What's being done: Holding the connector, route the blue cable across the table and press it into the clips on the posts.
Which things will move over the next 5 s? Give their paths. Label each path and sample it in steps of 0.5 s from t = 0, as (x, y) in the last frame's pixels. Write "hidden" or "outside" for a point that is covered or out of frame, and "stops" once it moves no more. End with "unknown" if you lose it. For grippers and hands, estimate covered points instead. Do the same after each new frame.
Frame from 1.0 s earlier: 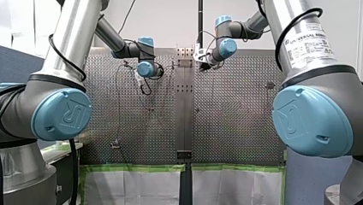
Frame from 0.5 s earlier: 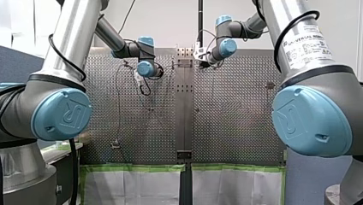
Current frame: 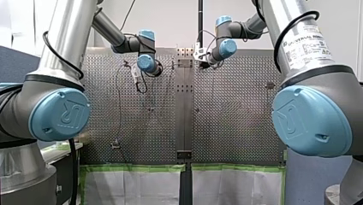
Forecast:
robot's left gripper: (159, 70) (164, 70) (168, 58) (177, 48) (188, 52) (186, 59) (187, 63) (187, 62) (187, 67) (185, 69) (183, 73)

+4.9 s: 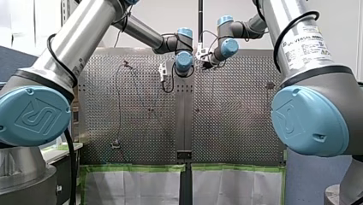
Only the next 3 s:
blue cable with connector: (151, 96) (151, 98) (152, 100) (152, 102) (152, 103) stops
robot's left gripper: (183, 73) (185, 77) (187, 85) (186, 103) (188, 115) (193, 107) (191, 111)
robot's right gripper: (204, 66) (206, 77) (208, 89) (209, 97) (211, 107) (214, 110) (216, 109)

